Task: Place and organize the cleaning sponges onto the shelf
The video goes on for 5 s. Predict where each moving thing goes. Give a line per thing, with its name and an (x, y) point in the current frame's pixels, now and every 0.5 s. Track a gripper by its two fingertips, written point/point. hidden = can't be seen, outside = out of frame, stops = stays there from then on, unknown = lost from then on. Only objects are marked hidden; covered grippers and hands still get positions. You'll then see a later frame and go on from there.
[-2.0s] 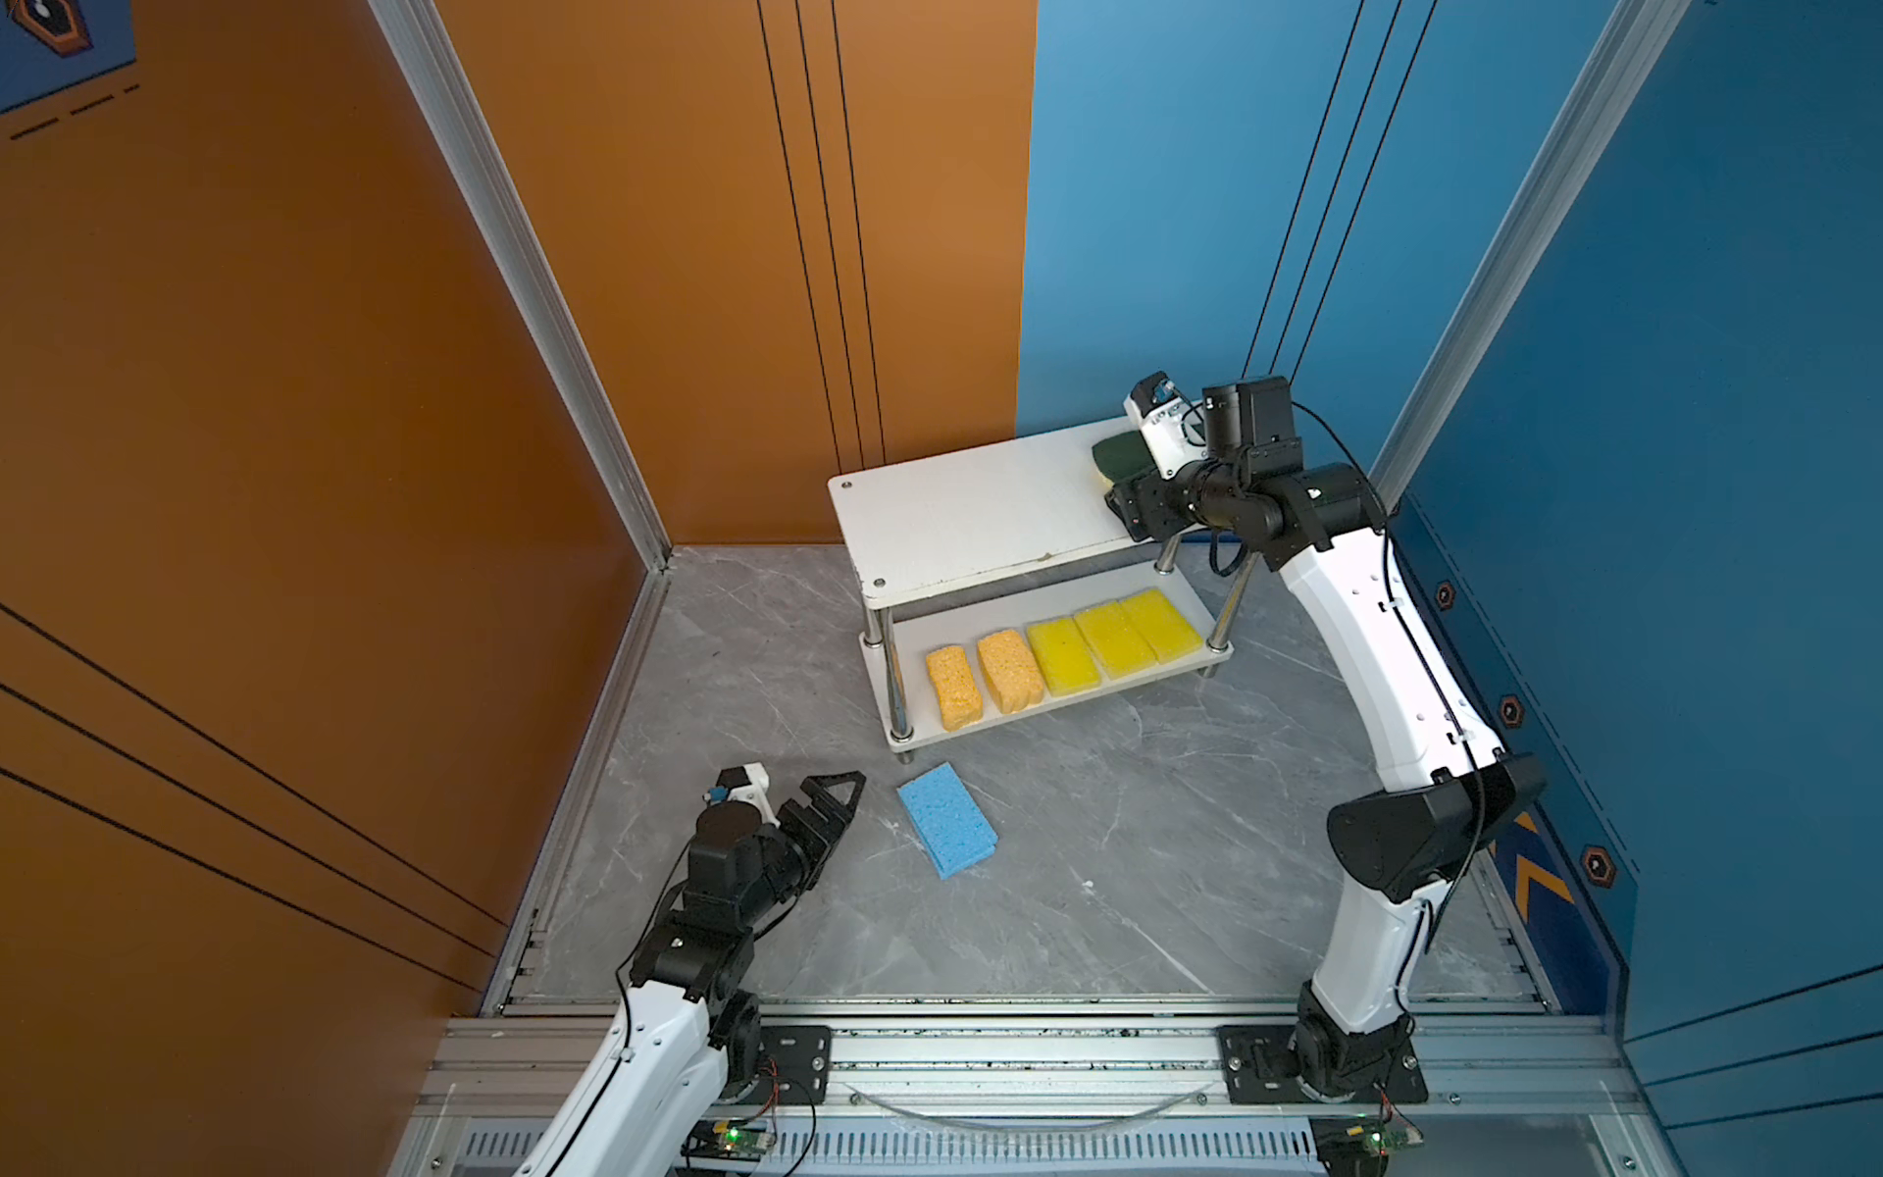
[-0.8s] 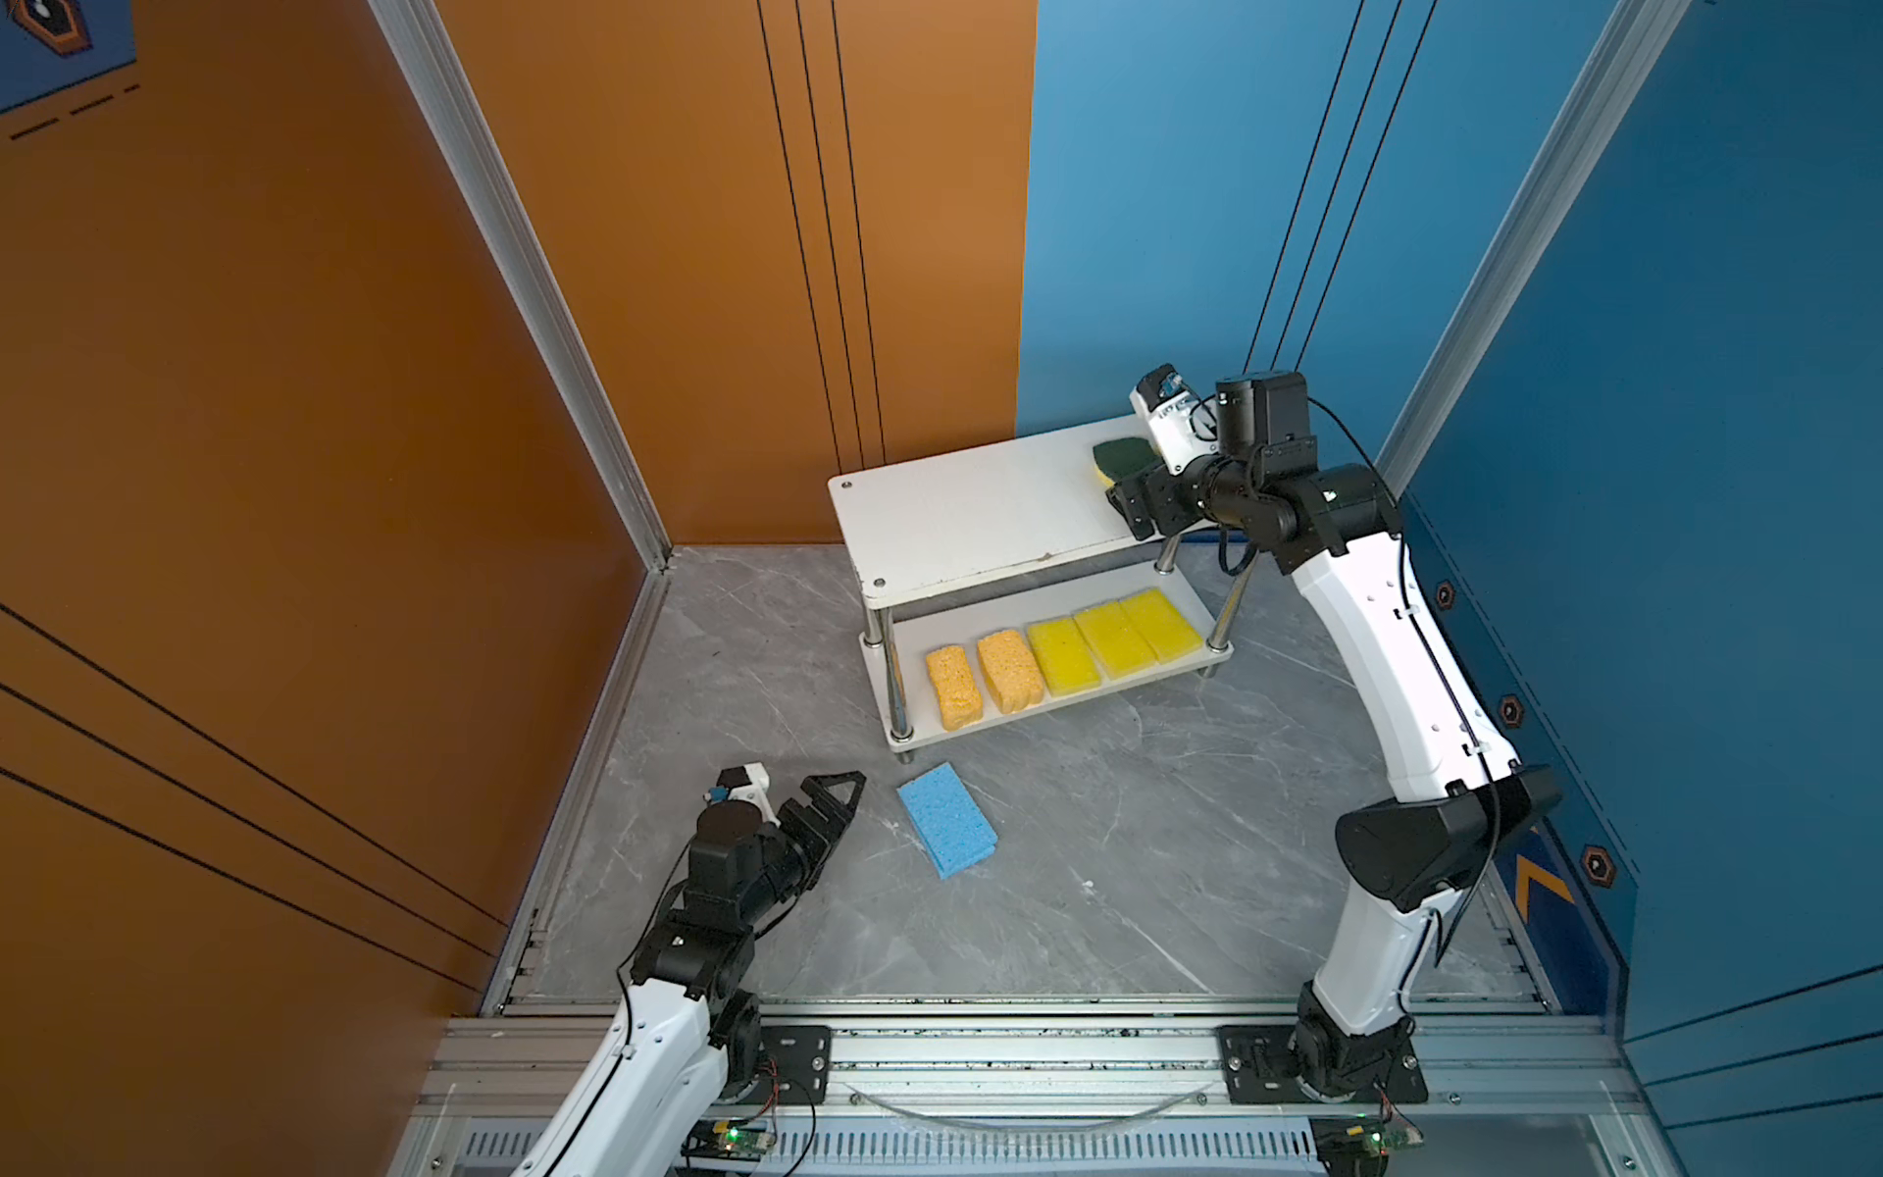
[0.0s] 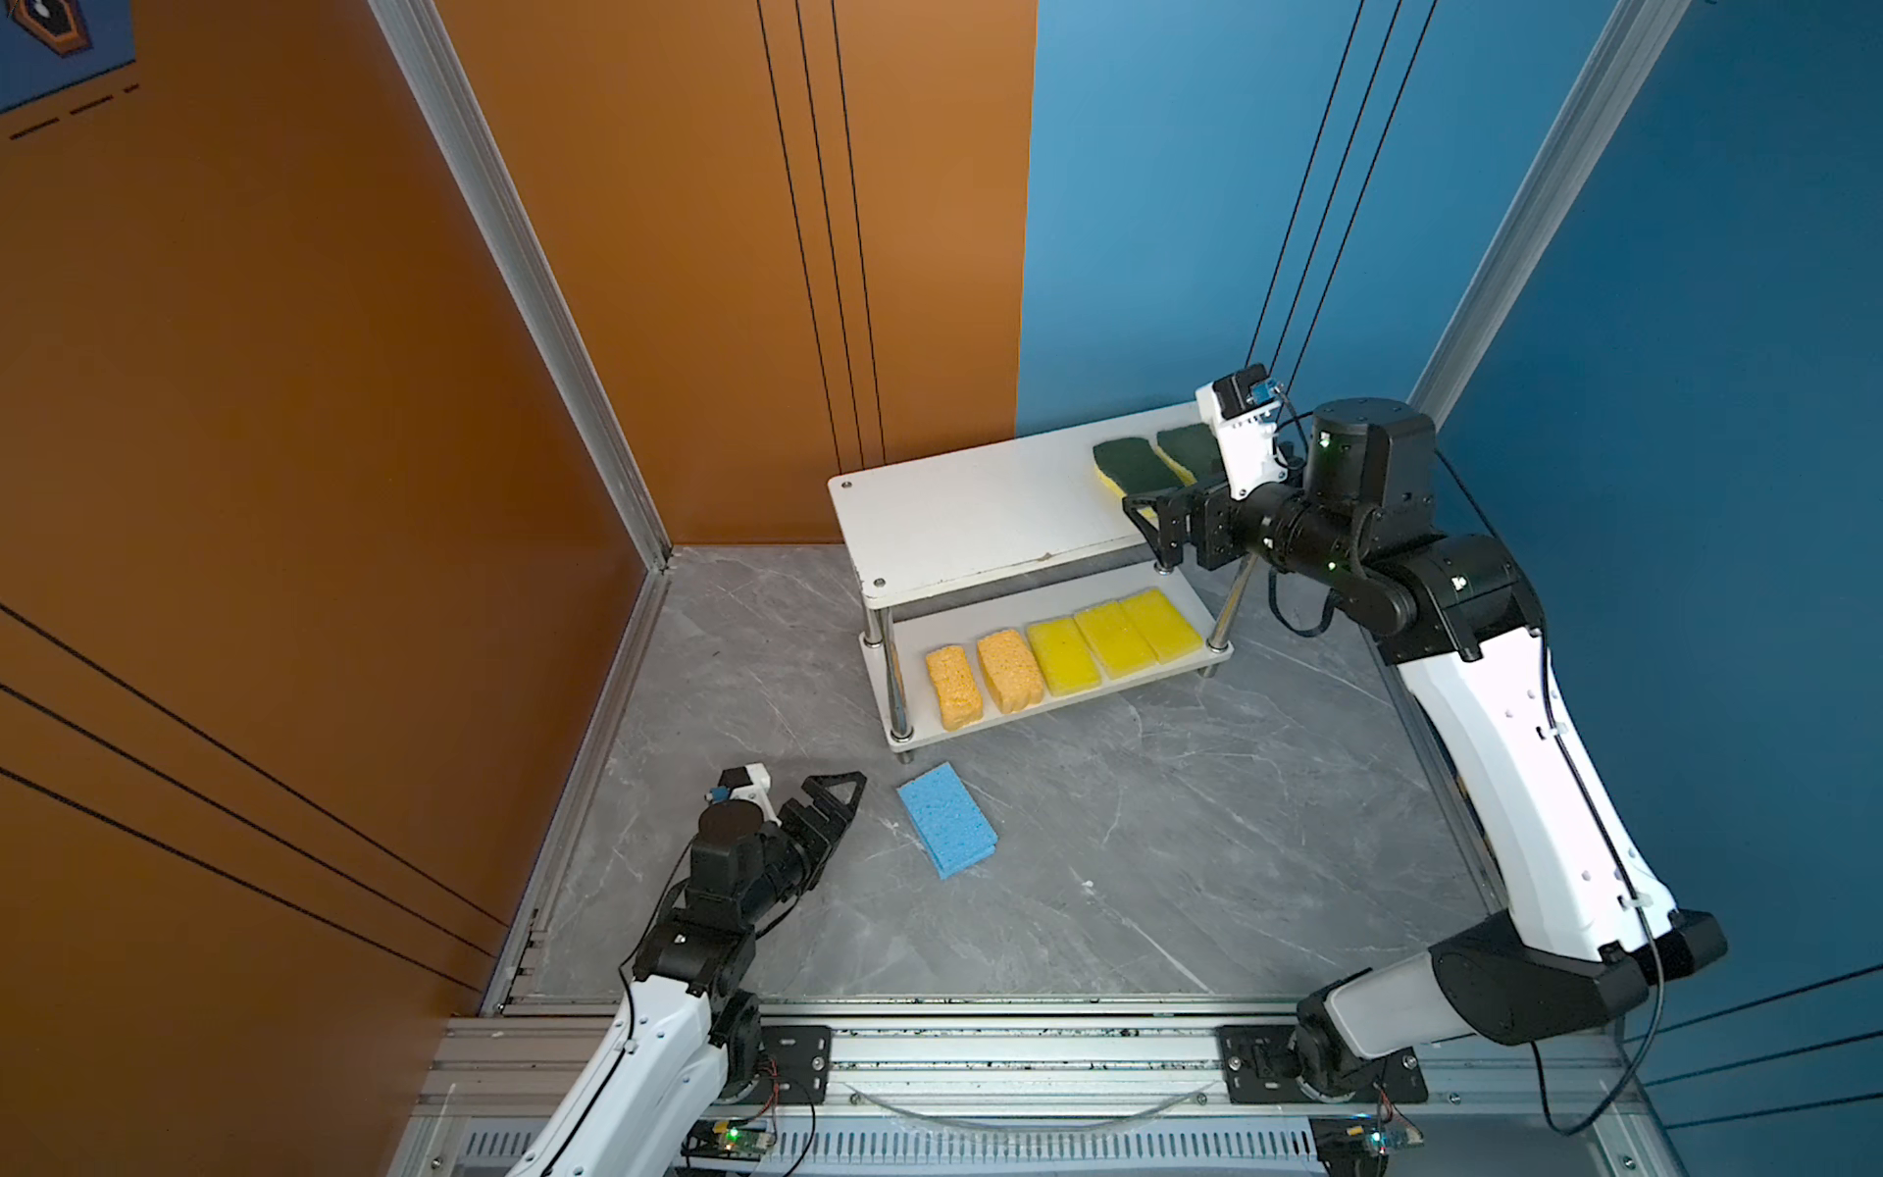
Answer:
robot's right gripper: (1129, 502)/(1210, 467) (1081, 622)/(1136, 588) (1021, 755)/(1070, 710) (964, 814)/(1015, 769) (946, 850)/(1000, 805) (931, 843)/(987, 801) (924, 842)/(978, 801) (933, 835)/(972, 804) stops

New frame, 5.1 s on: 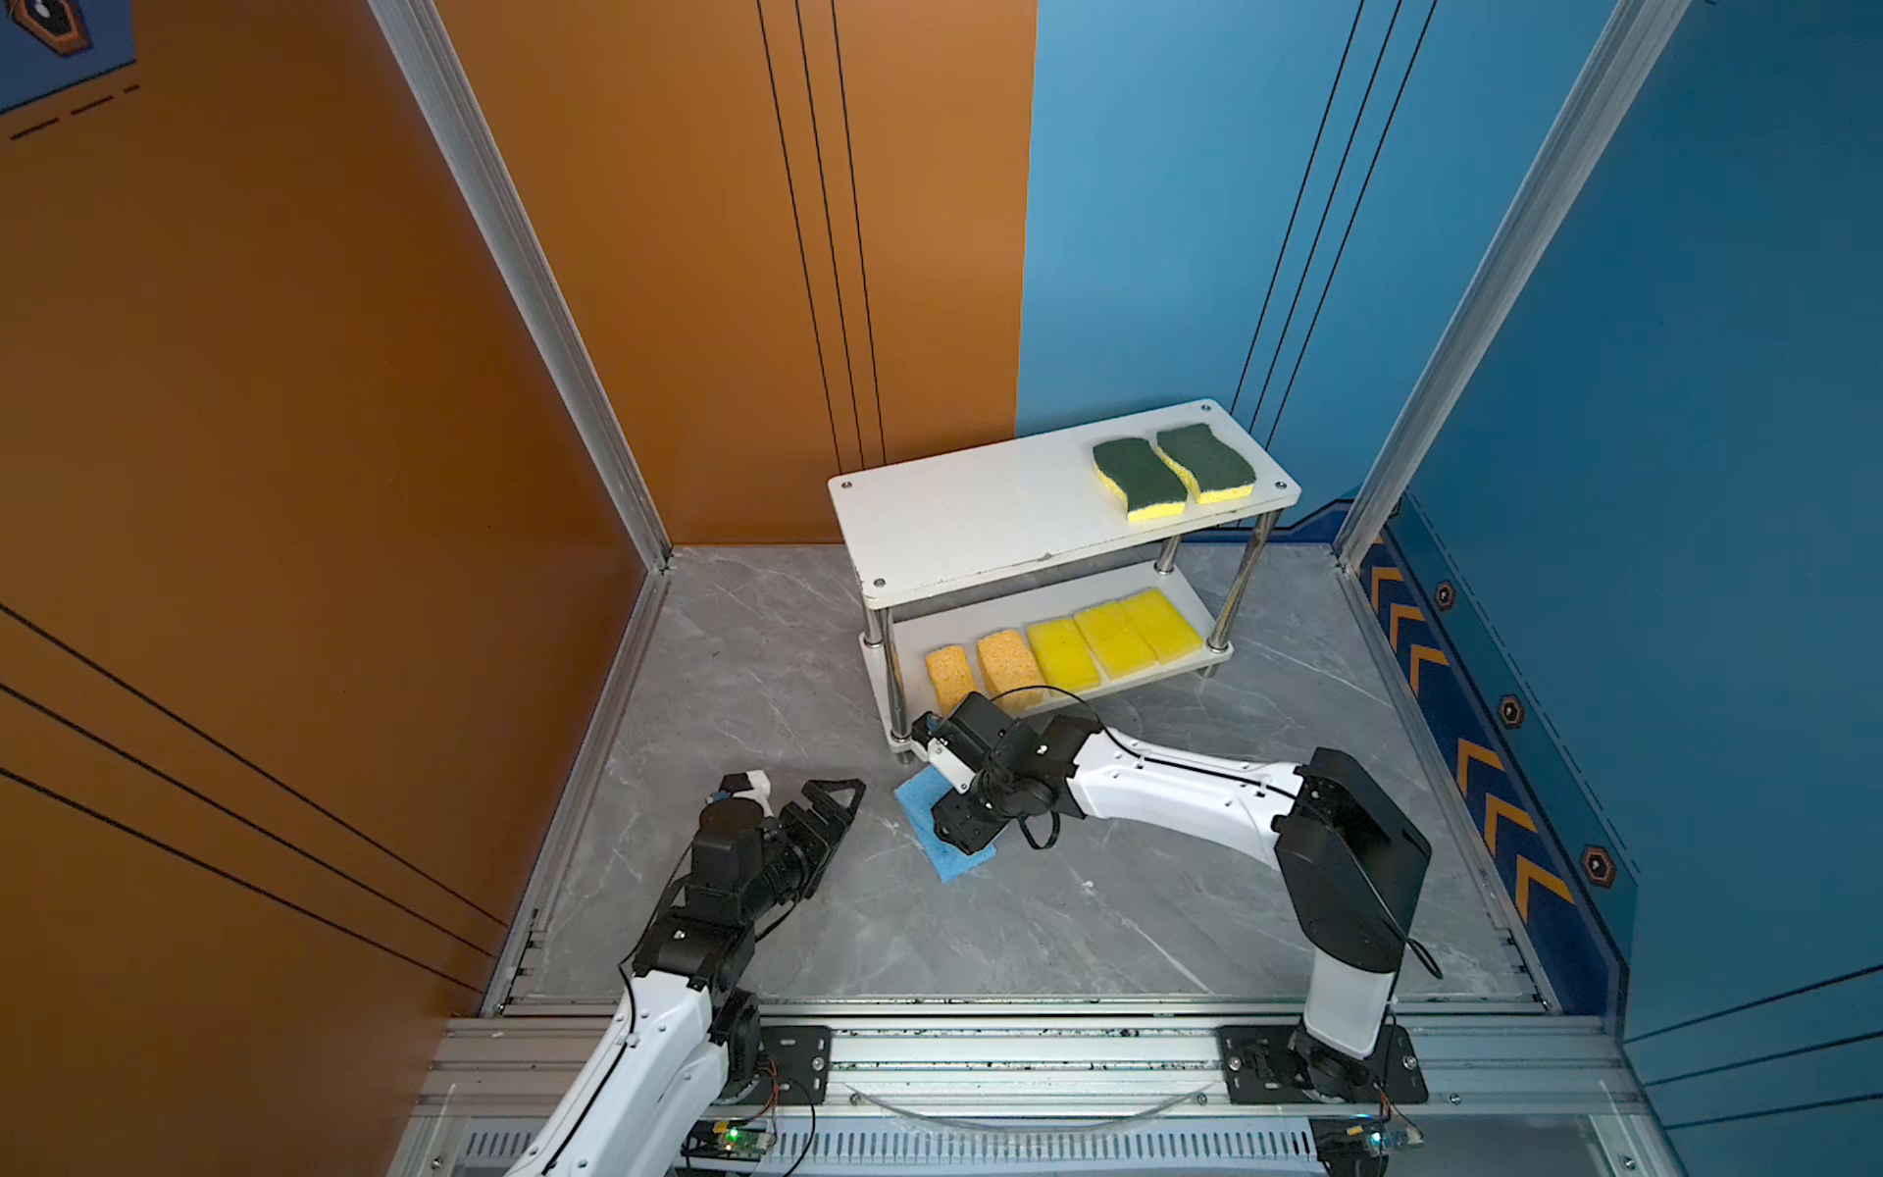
blue sponge: (945, 812) (937, 773) (954, 724) (984, 661) (1021, 586) (1056, 518) (1064, 488) stops
robot's right gripper: (941, 831)/(972, 801) (937, 793)/(967, 762) (952, 751)/(983, 718) (979, 686)/(1013, 653) (1014, 600)/(1054, 566) (1049, 536)/(1092, 509) (1052, 502)/(1097, 479) (1044, 501)/(1091, 480) stops

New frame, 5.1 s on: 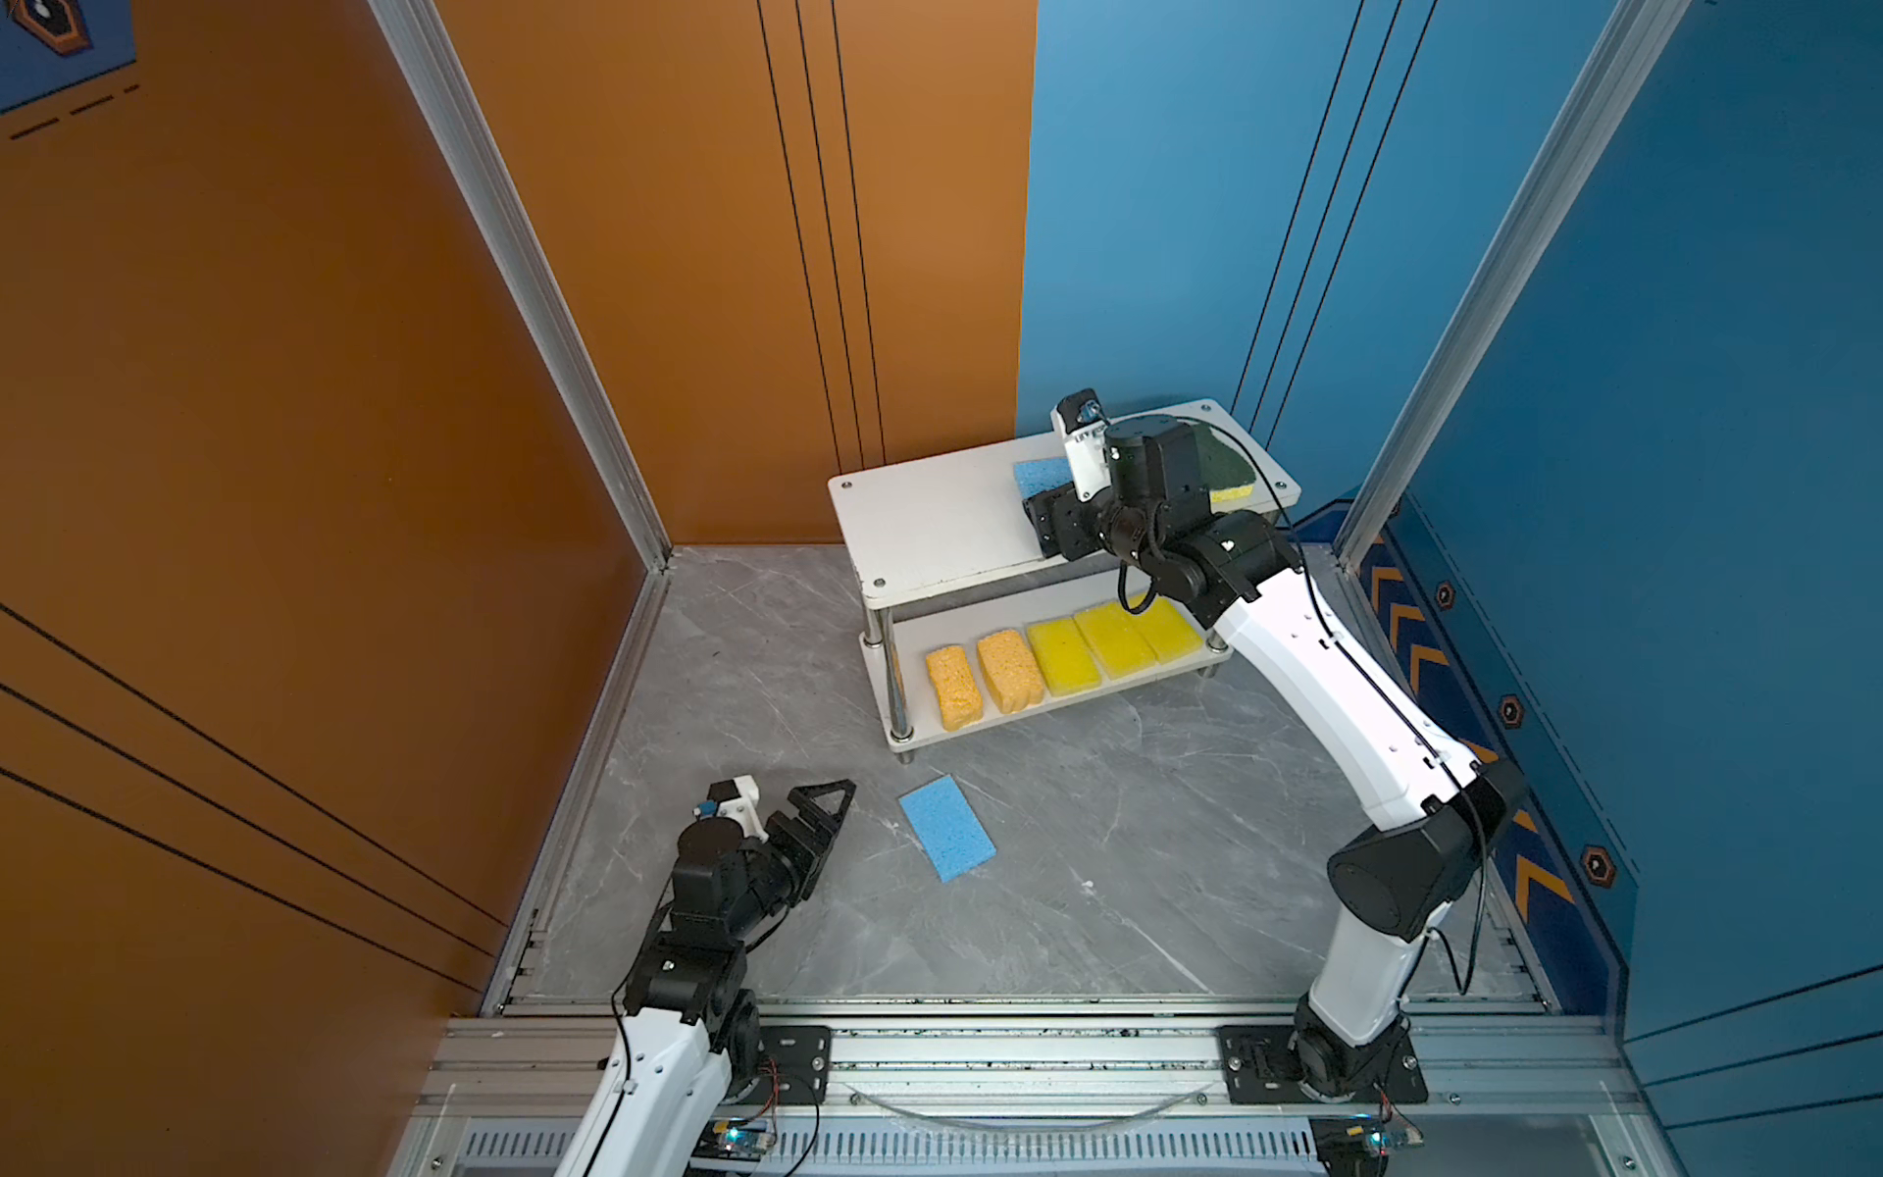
robot's right gripper: (1030, 502)/(1097, 474) (1028, 497)/(1102, 460) (1038, 560)/(1122, 510) (1035, 705)/(1106, 661) (986, 776)/(1051, 740) (960, 826)/(1021, 783) (939, 842)/(999, 797) (930, 854)/(987, 807) (928, 858)/(984, 810) stops

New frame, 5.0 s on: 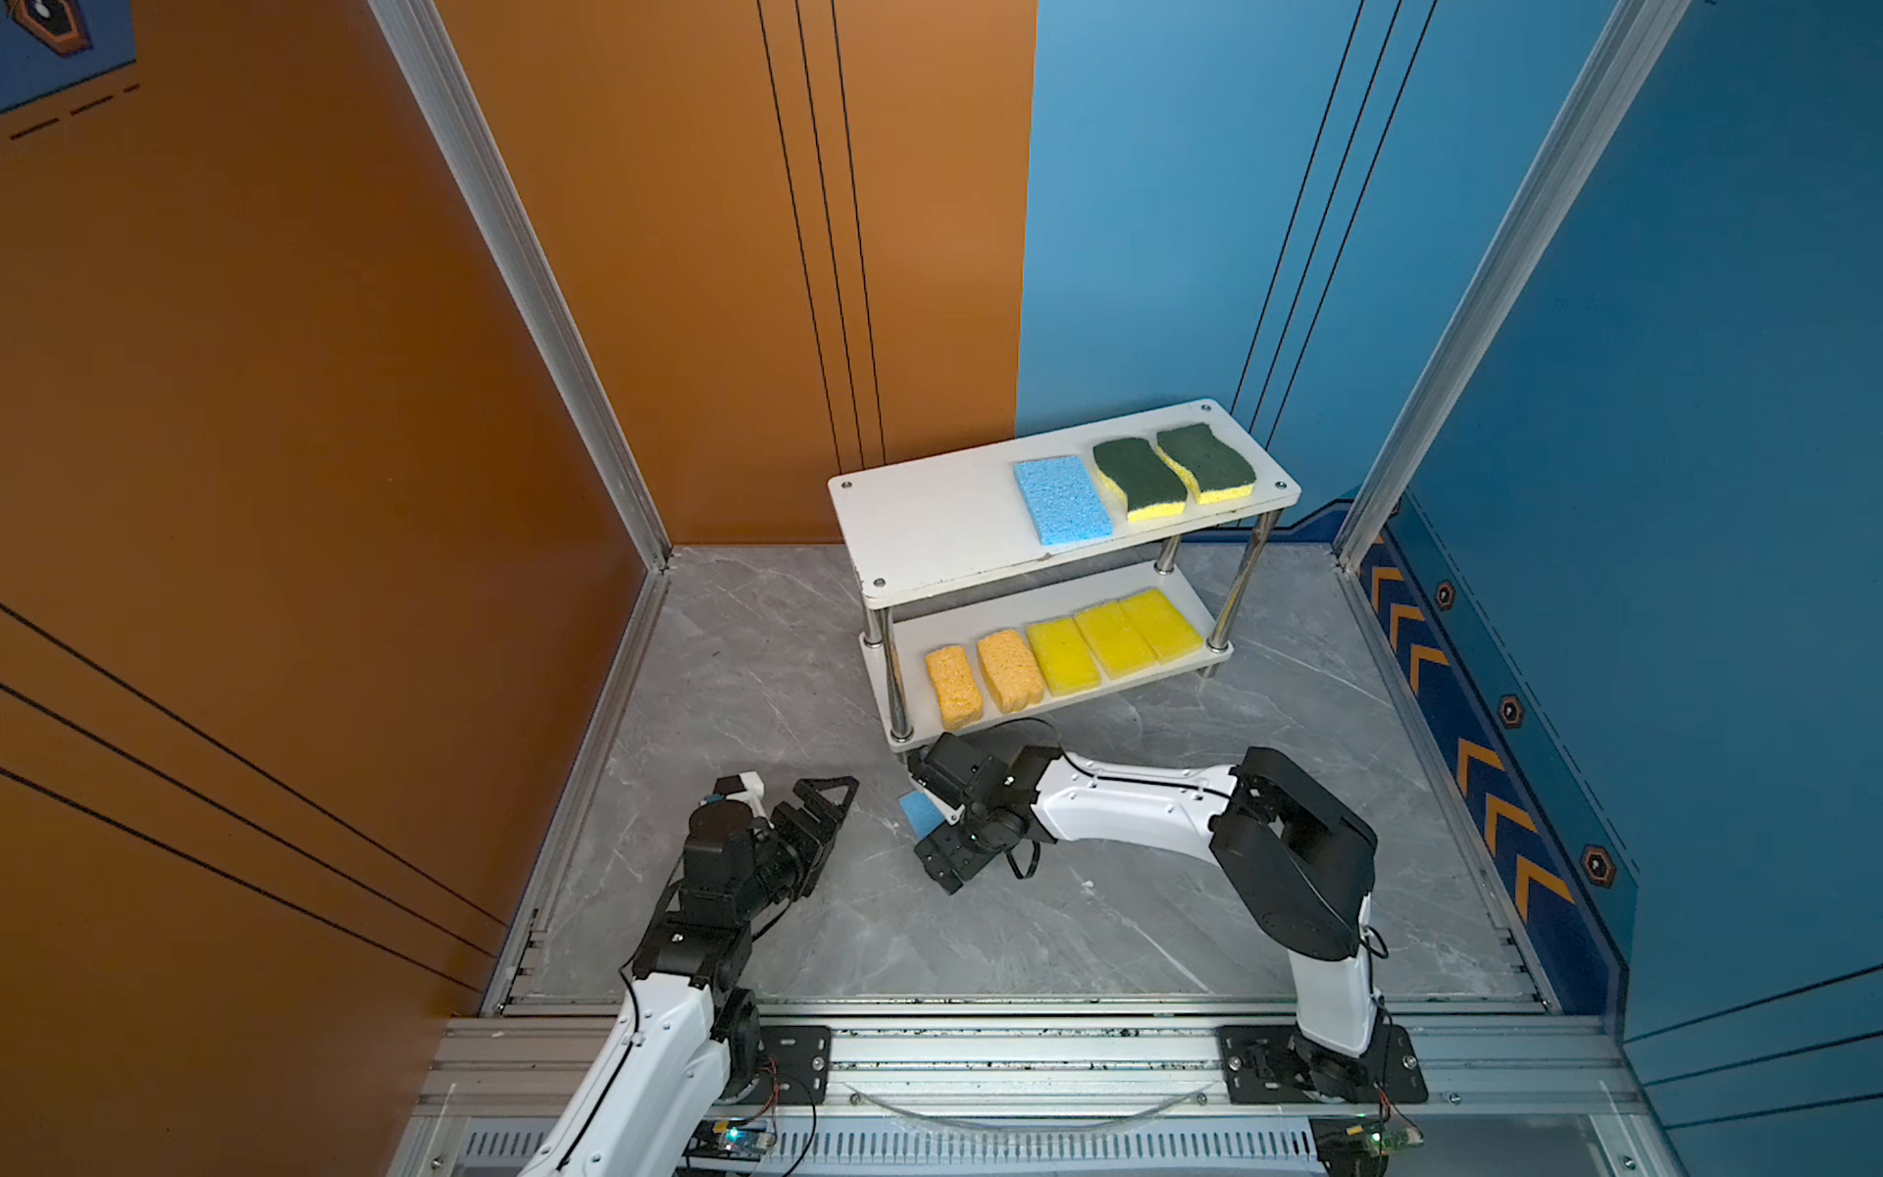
blue sponge: (947, 827) (948, 826) (959, 819) stops
robot's left gripper: (834, 830)/(855, 782) (849, 826)/(874, 777) (854, 799)/(882, 749) (860, 800)/(892, 751) (857, 804)/(891, 759) (845, 819)/(876, 777) stops
robot's right gripper: (933, 870)/(984, 824) (941, 857)/(980, 822) (955, 837)/(987, 812) (976, 837)/(1005, 813) (972, 806)/(1002, 781) (967, 813)/(1012, 775) (955, 830)/(1009, 794) (948, 847)/(1006, 812) (944, 848)/(1002, 813) (950, 842)/(1003, 813) (959, 835)/(997, 814)

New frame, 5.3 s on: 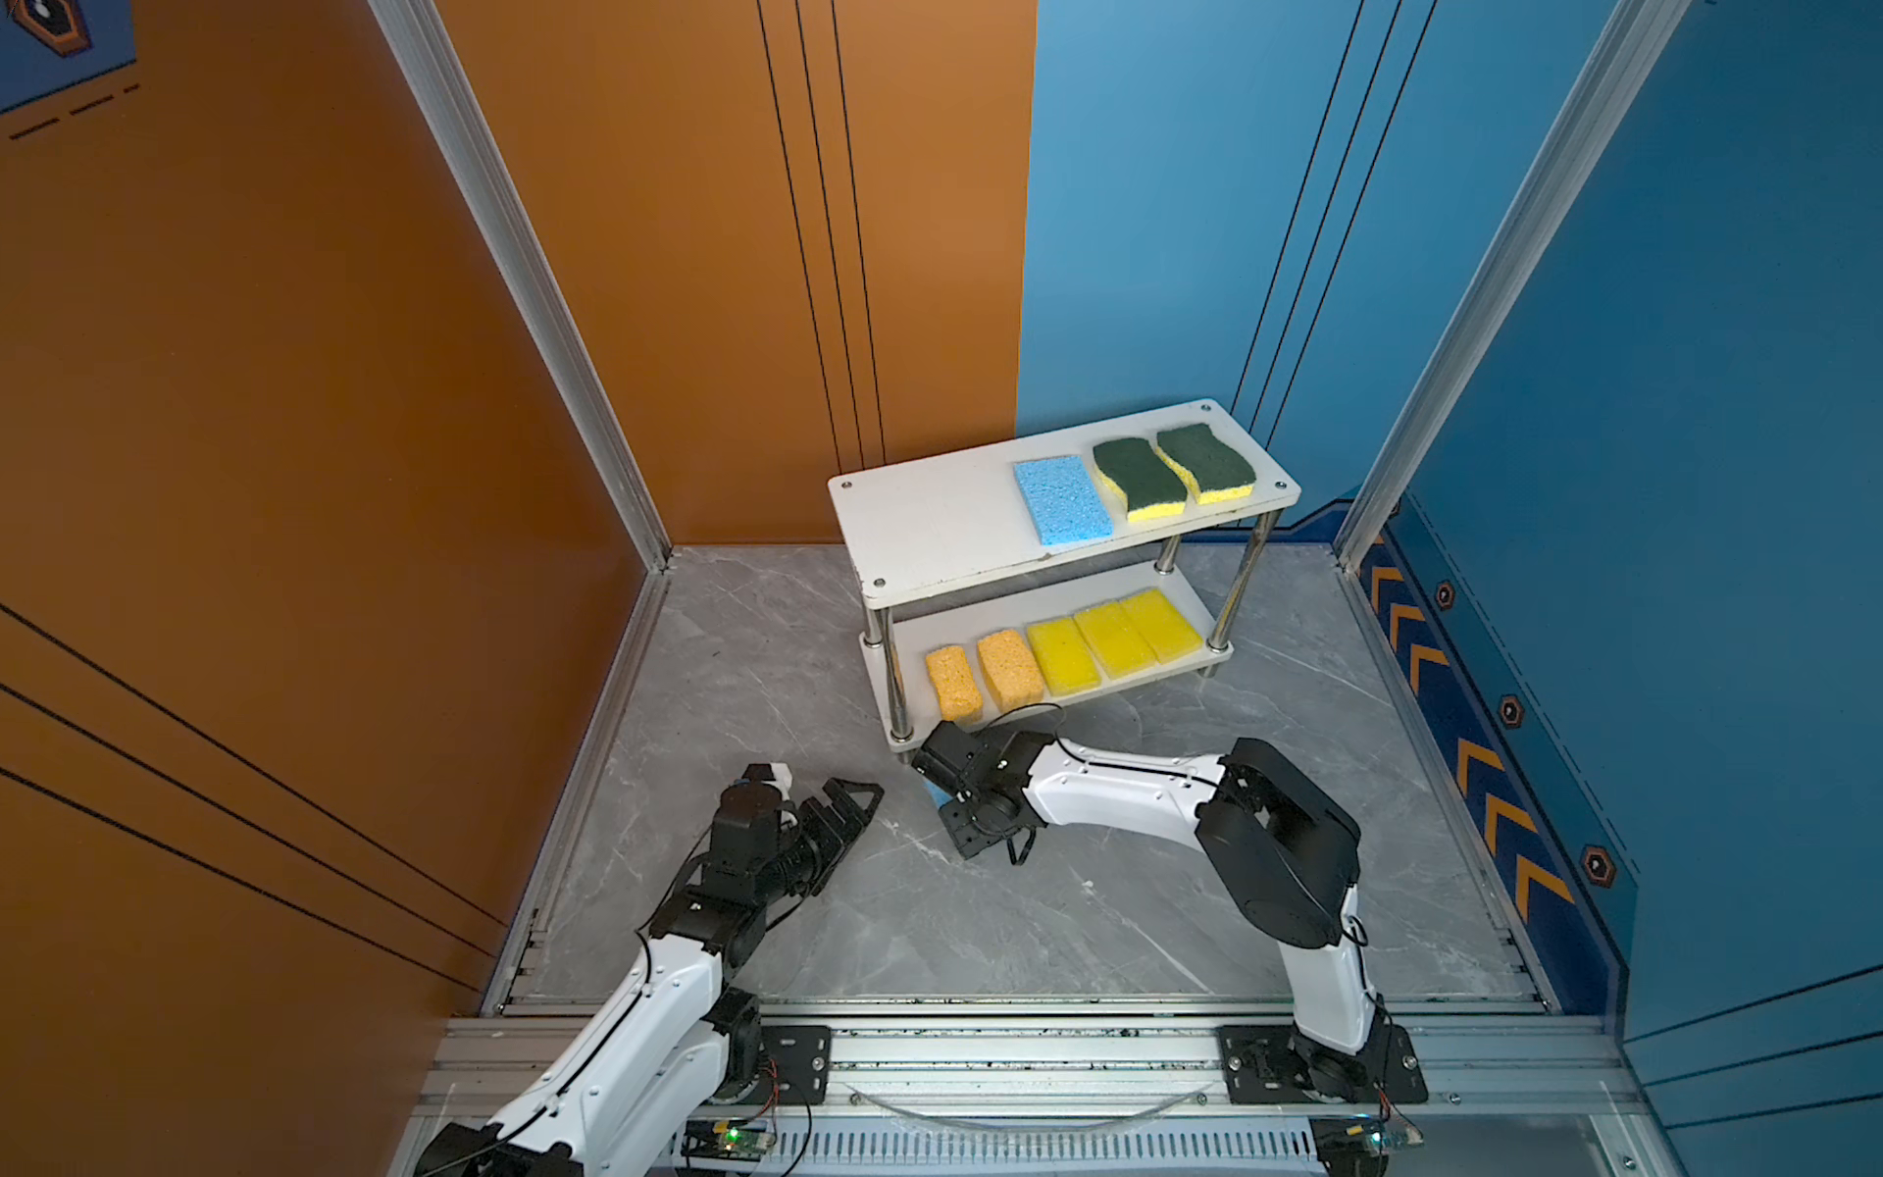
blue sponge: (965, 809) (967, 796) (963, 770) (964, 733) (967, 689) (980, 621) (971, 527) (956, 524) (958, 508) stops
robot's right gripper: (962, 832)/(999, 811) (966, 826)/(1001, 803) (964, 802)/(1000, 776) (966, 770)/(1003, 743) (970, 729)/(1009, 698) (975, 661)/(1017, 627) (966, 570)/(1013, 539) (958, 559)/(1004, 532) (963, 534)/(1012, 514) (940, 543)/(988, 524) (940, 541)/(991, 522)

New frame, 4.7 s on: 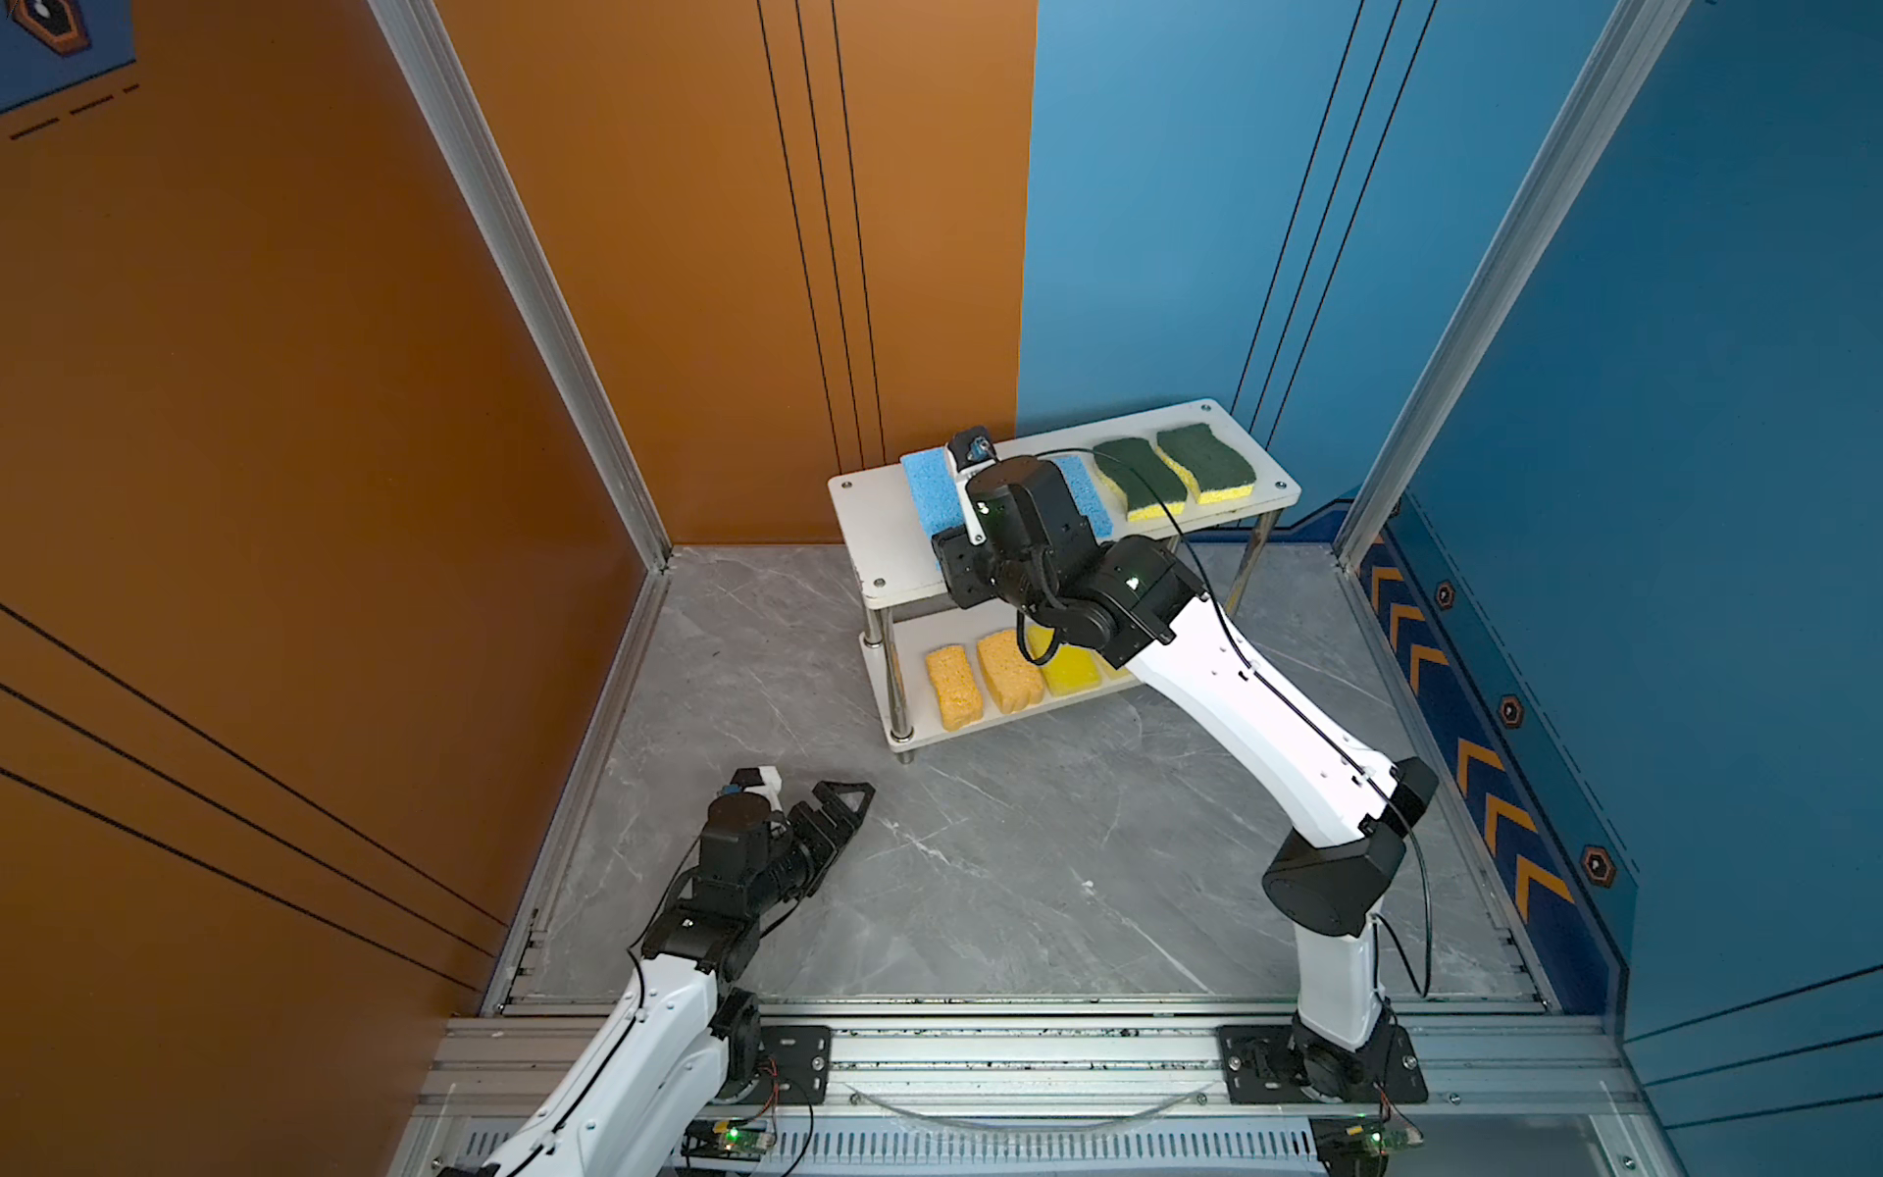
robot's left gripper: (840, 831)/(870, 787) (839, 830)/(869, 786) (838, 831)/(867, 787) (837, 830)/(865, 786) (836, 830)/(864, 786) (835, 833)/(863, 788) (834, 825)/(863, 780) (830, 767)/(865, 726) (817, 698)/(860, 664) (782, 680)/(837, 651) (729, 689)/(801, 671)
robot's right gripper: (940, 542)/(988, 524) (939, 542)/(993, 521) (933, 544)/(990, 523) (931, 545)/(991, 523) (927, 546)/(997, 520) (927, 548)/(1009, 518) (963, 527)/(1048, 496) (1101, 567)/(1188, 534) (1214, 632)/(1296, 625) (1206, 693)/(1280, 691) (1198, 701)/(1270, 698)

